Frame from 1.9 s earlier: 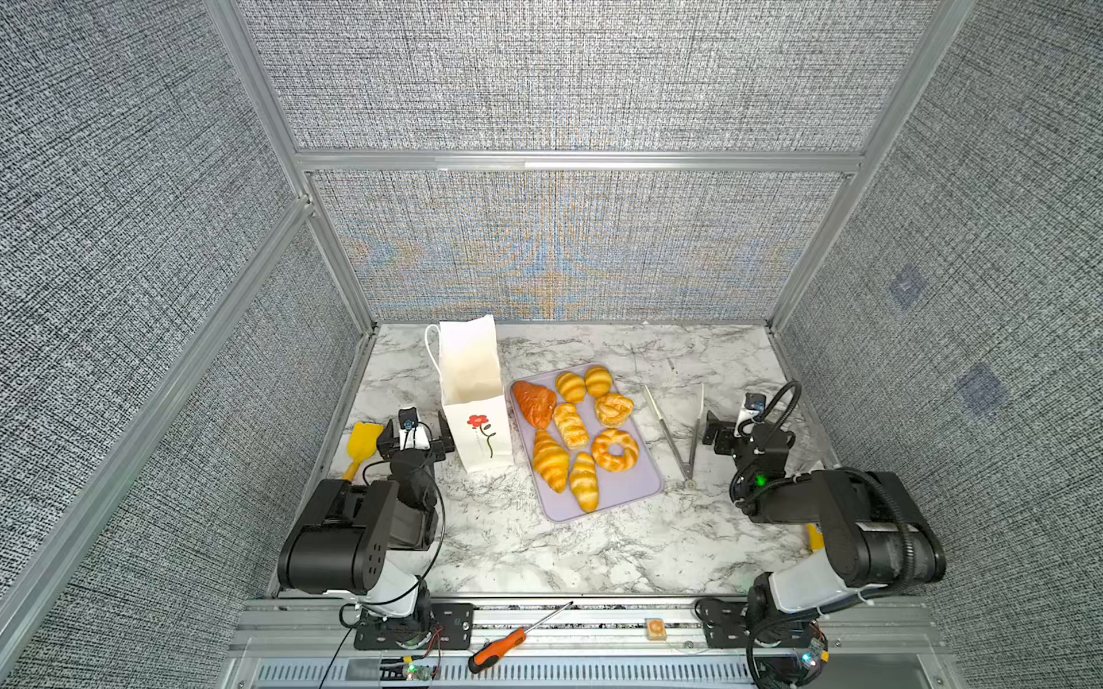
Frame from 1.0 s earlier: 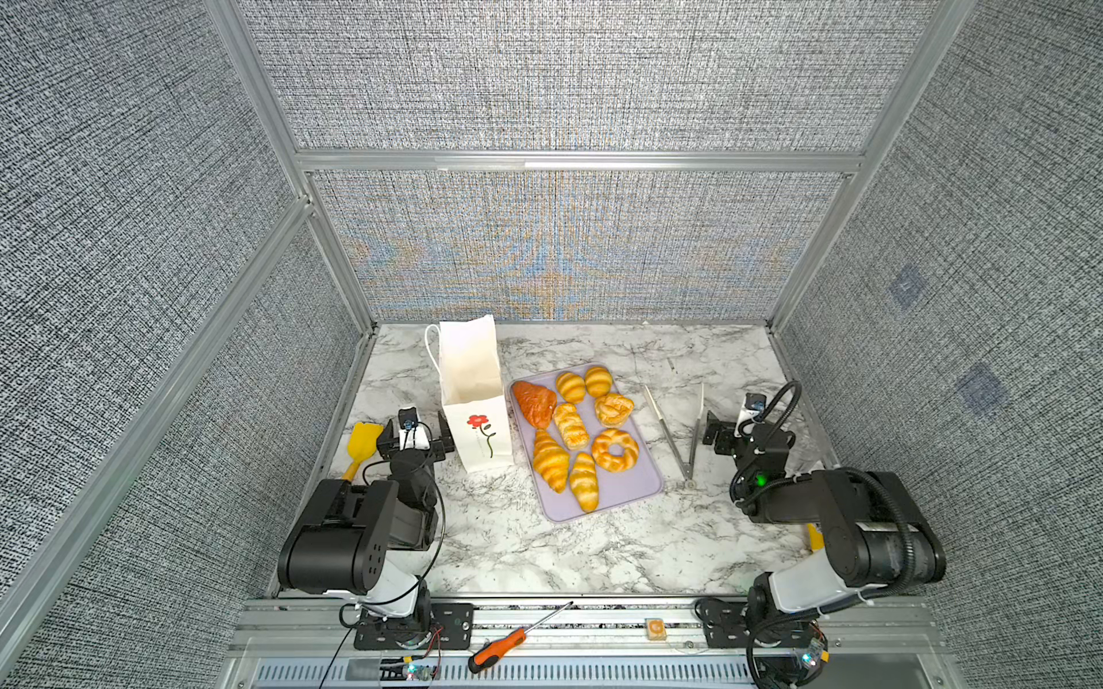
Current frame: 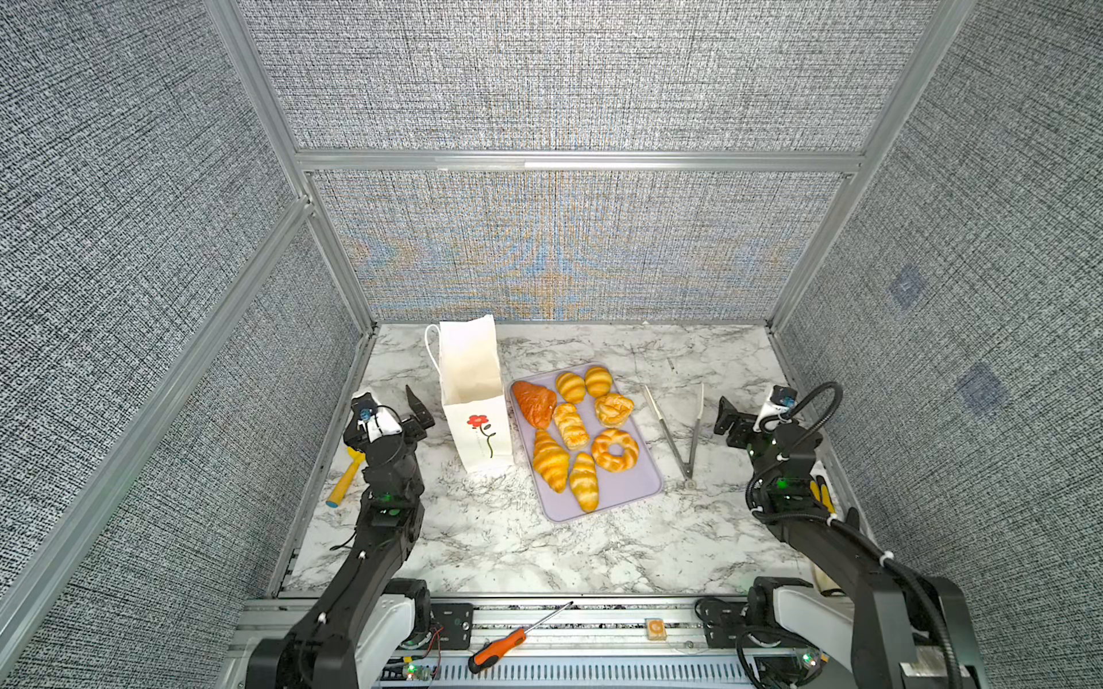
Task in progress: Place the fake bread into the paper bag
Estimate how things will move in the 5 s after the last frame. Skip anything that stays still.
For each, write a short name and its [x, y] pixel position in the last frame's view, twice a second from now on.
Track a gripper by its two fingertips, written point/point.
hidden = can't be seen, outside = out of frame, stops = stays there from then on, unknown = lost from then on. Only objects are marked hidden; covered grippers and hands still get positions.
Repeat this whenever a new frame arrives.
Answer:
white paper bag with a rose print: [476, 396] [476, 396] [476, 396] [476, 396] [476, 396] [473, 390] [465, 378] stops
robot's left gripper: [359, 410]/[407, 389] [352, 396]/[403, 377] [398, 366]/[441, 358] [425, 366]/[457, 359] [438, 367]/[457, 363] [442, 360]/[444, 360] [431, 344]/[433, 344] [425, 348]/[435, 345] [398, 364]/[440, 350] [387, 371]/[433, 357] [449, 362]/[497, 358]
robot's right gripper: [722, 398]/[765, 406] [700, 408]/[739, 415] [694, 415]/[735, 421] [696, 420]/[738, 427] [696, 422]/[738, 429] [697, 424]/[740, 430] [697, 425]/[740, 431] [695, 432]/[730, 439] [692, 438]/[719, 445] [692, 436]/[706, 441] [692, 441]/[697, 442]

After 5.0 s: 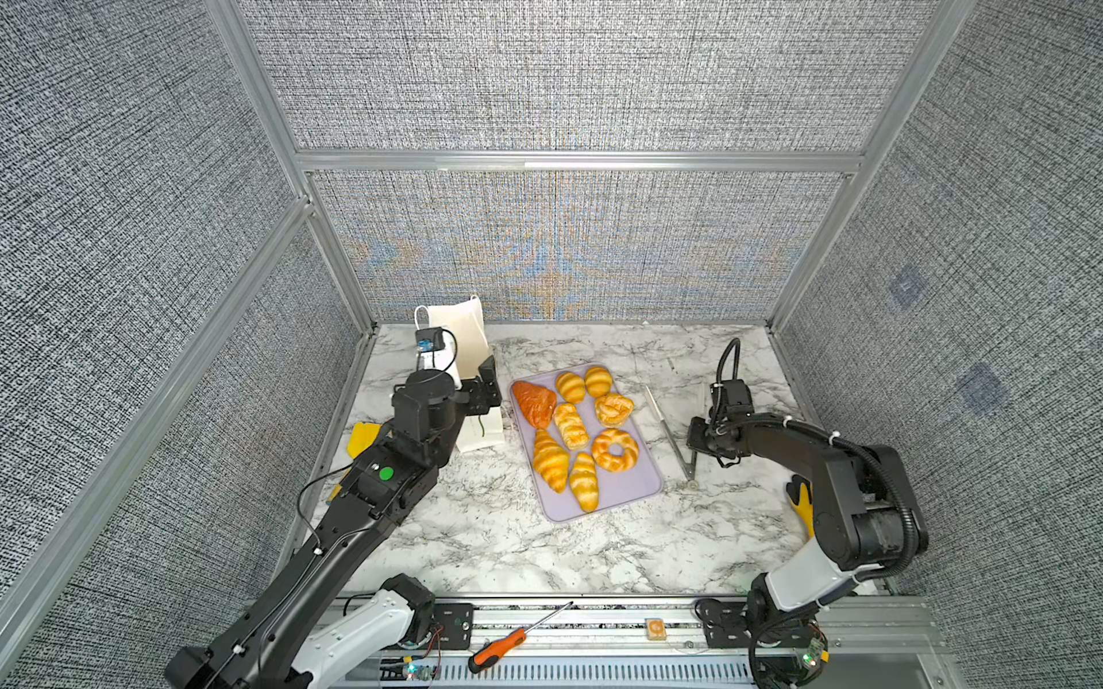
metal tongs with white slotted tips: [681, 431] [700, 403] [683, 369] [668, 347] [662, 344] [656, 340] [650, 338] [647, 338] [647, 336] [649, 336] [658, 334]
robot's left gripper: [445, 363]/[493, 359] [501, 351]/[548, 358] [560, 322]/[601, 337] [606, 307]/[632, 323] [626, 313]/[640, 326] [641, 319]/[651, 330] [646, 322]/[654, 332] [649, 323]/[653, 328] [651, 323]/[652, 325] [651, 323]/[652, 325] [663, 321]/[664, 323]
robot's right gripper: [691, 441]/[697, 443] [707, 414]/[710, 415] [688, 385]/[689, 386] [672, 364]/[673, 364] [668, 356]/[668, 357] [657, 355]/[657, 356] [646, 358]/[646, 359] [642, 358]/[643, 358] [642, 356]/[643, 356] [665, 353]/[668, 359] [672, 359]/[667, 368]

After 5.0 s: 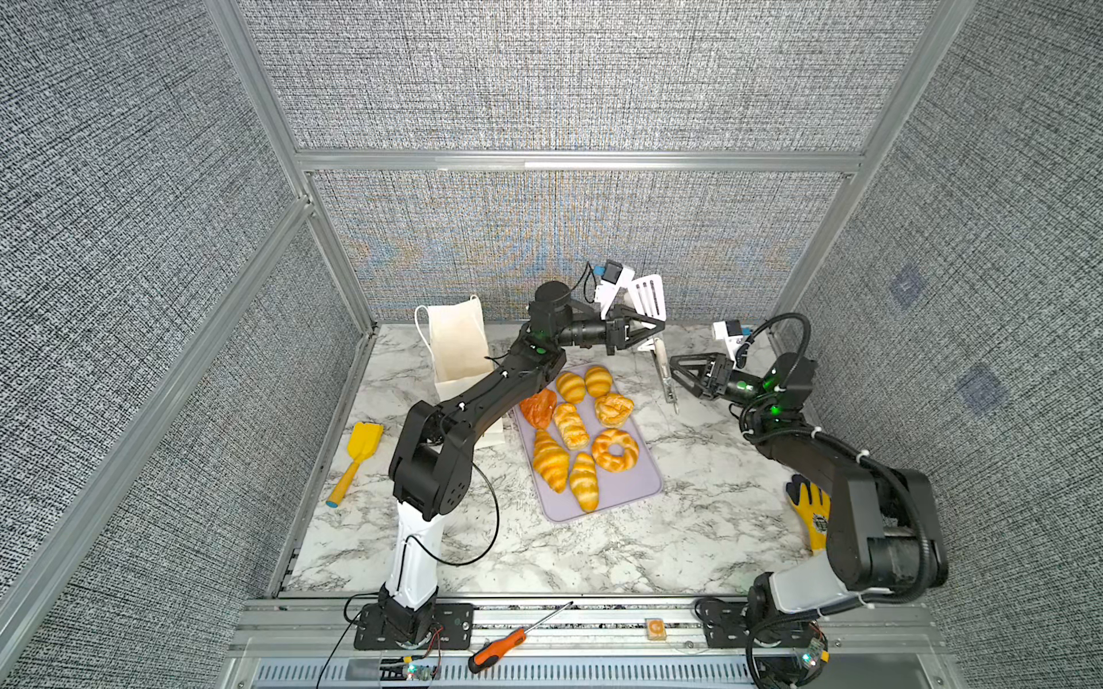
metal tongs with white slotted tips: [658, 334] [669, 340] [678, 346] [681, 347] [681, 347] [683, 348] [689, 353] [696, 362] [697, 380] [688, 405] [676, 431]
robot's left gripper: [663, 321]/[664, 323] [675, 327]/[677, 329] [688, 335]/[689, 338] [688, 336]/[689, 338] [683, 337]/[684, 339] [676, 332]/[680, 340] [655, 334]/[662, 342] [641, 336]/[652, 344] [630, 337]/[649, 346] [619, 337]/[648, 349] [608, 331]/[645, 349]
robot's right gripper: [672, 359]/[667, 368] [677, 357]/[666, 363] [668, 357]/[661, 361] [667, 355]/[662, 357] [667, 355]/[667, 355] [670, 356]/[672, 356] [674, 361]/[680, 362] [681, 370]/[692, 372] [681, 390]/[698, 391] [673, 417]/[693, 415] [664, 441]/[684, 436]

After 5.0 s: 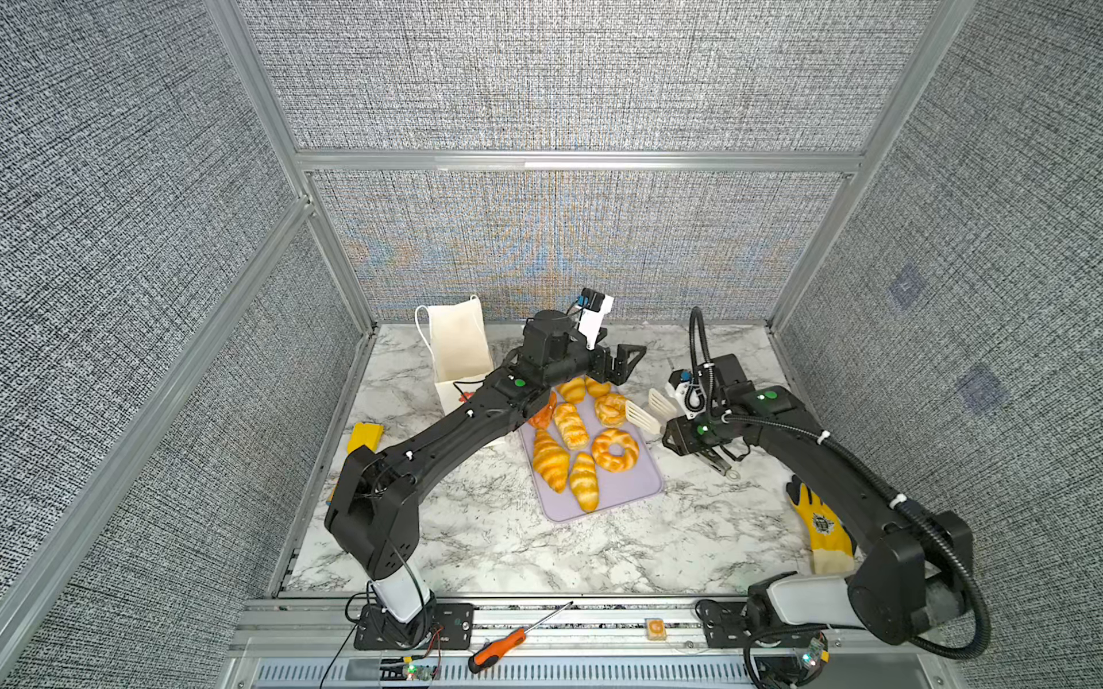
metal tongs with white slotted tips: [676, 432] [669, 446] [662, 452] [657, 451] [655, 450] [651, 448] [650, 448] [650, 444] [650, 440] [642, 421] [633, 403]
ring-shaped fake bread: [615, 450] [615, 450] [615, 450] [615, 450] [615, 450] [615, 450] [615, 450] [617, 448] [611, 440] [598, 416] [585, 395]
robot's left gripper: [607, 331]/[644, 349] [569, 325]/[613, 348] [508, 338]/[559, 357] [457, 356]/[513, 367] [424, 366]/[482, 367] [411, 373]/[468, 371] [405, 377]/[462, 374] [403, 377]/[459, 373] [400, 377]/[457, 372] [395, 372]/[450, 364] [393, 362]/[444, 353]
robot's right gripper: [664, 443]/[684, 437] [659, 456]/[678, 449] [653, 461]/[672, 453] [650, 462]/[668, 454] [649, 460]/[666, 453] [647, 459]/[664, 452] [649, 460]/[662, 453] [651, 457]/[661, 451] [648, 453]/[657, 448] [637, 430]/[646, 426] [628, 414]/[636, 410]

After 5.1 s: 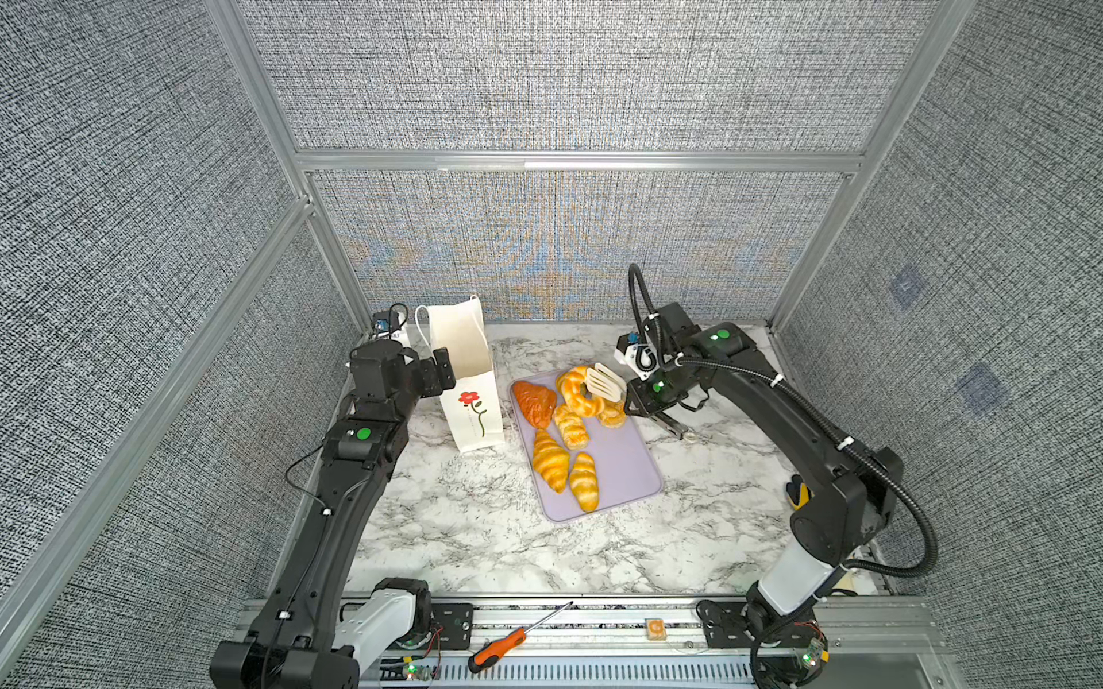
metal tongs with white slotted tips: [631, 400] [603, 374] [569, 363] [538, 358] [521, 357] [512, 358] [510, 360] [508, 363] [519, 360] [536, 363] [576, 391]
ring-shaped fake bread: [582, 391] [551, 363] [514, 348] [479, 344] [463, 339] [458, 339] [455, 344] [455, 353] hidden hidden hidden
robot's left gripper: [397, 359]/[444, 351] [415, 354]/[446, 349] [430, 357]/[446, 355] [437, 359]/[447, 358] [438, 368]/[449, 367] [416, 373]/[445, 366] [403, 380]/[436, 372] [403, 382]/[436, 373] [404, 383]/[437, 375] [409, 385]/[442, 378] [406, 390]/[443, 383]
robot's right gripper: [626, 411]/[635, 407] [597, 386]/[605, 382] [560, 373]/[568, 369] [528, 371]/[535, 366] [512, 364]/[520, 360] [504, 367]/[513, 362] [503, 370]/[514, 362] [502, 372]/[517, 361] [507, 371]/[525, 357] [523, 375]/[540, 361] [564, 405]/[583, 390]

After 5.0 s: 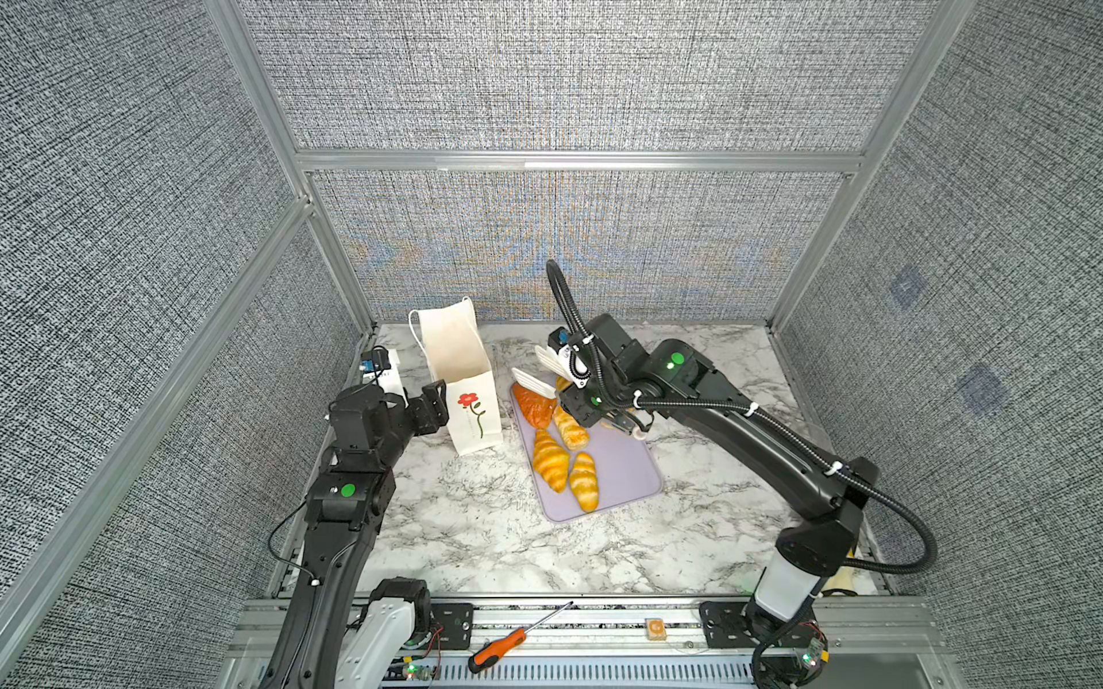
metal tongs with white slotted tips: [576, 391] [601, 431] [612, 466] [614, 487] [610, 498] [627, 494] [629, 487] stops
robot's left gripper: [406, 390]/[443, 383] [417, 397]/[456, 392] [421, 413]/[459, 410] [420, 419]/[459, 417] [419, 421]/[458, 419] [419, 422]/[458, 420] [419, 424]/[458, 421] [422, 424]/[462, 421] stops
robot's right gripper: [564, 405]/[583, 390] [591, 445]/[610, 432] [606, 482]/[627, 471] [604, 501]/[626, 492] [603, 513]/[625, 503] [622, 510]/[644, 500] [628, 504]/[648, 492] stops

